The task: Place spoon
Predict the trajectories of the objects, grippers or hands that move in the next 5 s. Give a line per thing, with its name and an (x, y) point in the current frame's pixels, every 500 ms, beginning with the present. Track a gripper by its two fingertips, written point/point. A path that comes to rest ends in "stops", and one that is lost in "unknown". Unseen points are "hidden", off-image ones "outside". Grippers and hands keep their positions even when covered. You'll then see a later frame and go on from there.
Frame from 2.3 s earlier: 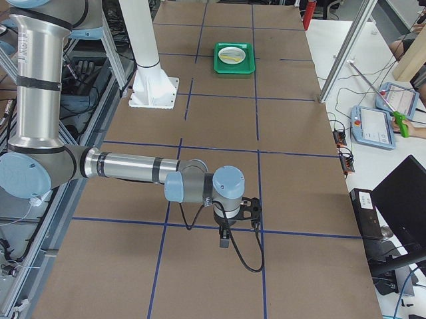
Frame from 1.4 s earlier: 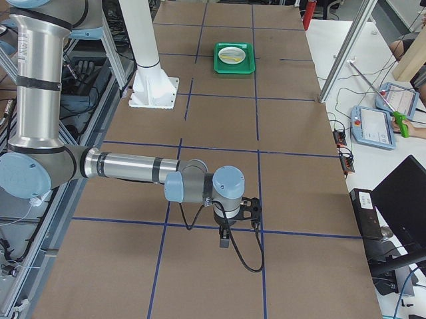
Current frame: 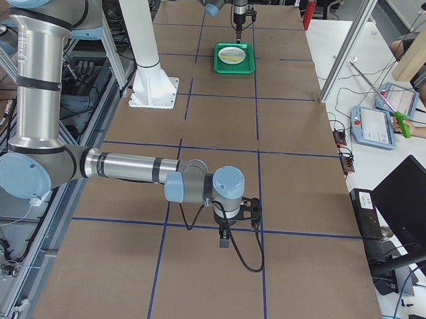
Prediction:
green-handled reacher tool: (385, 100) (380, 99) (377, 101) (375, 103) stops
right gripper: (238, 44)/(238, 41) (234, 57)/(234, 54) (233, 59)/(233, 57) (232, 60)/(232, 58) (232, 59)/(232, 57) (232, 58)/(232, 56) (235, 56)/(235, 54) (237, 54)/(237, 52) (238, 56)/(238, 54) (235, 64)/(235, 62) (236, 64)/(236, 62)

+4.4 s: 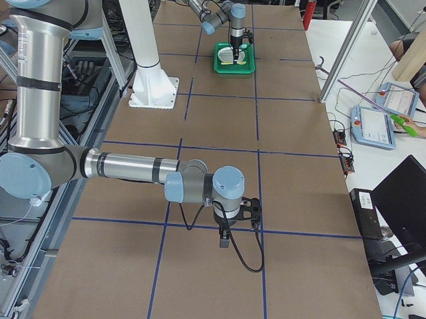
right gripper: (235, 64)/(235, 62) (235, 64)/(235, 62) (236, 64)/(236, 61) (237, 61)/(237, 58) (242, 43)/(242, 41) (246, 26)/(246, 23) outside outside outside outside outside

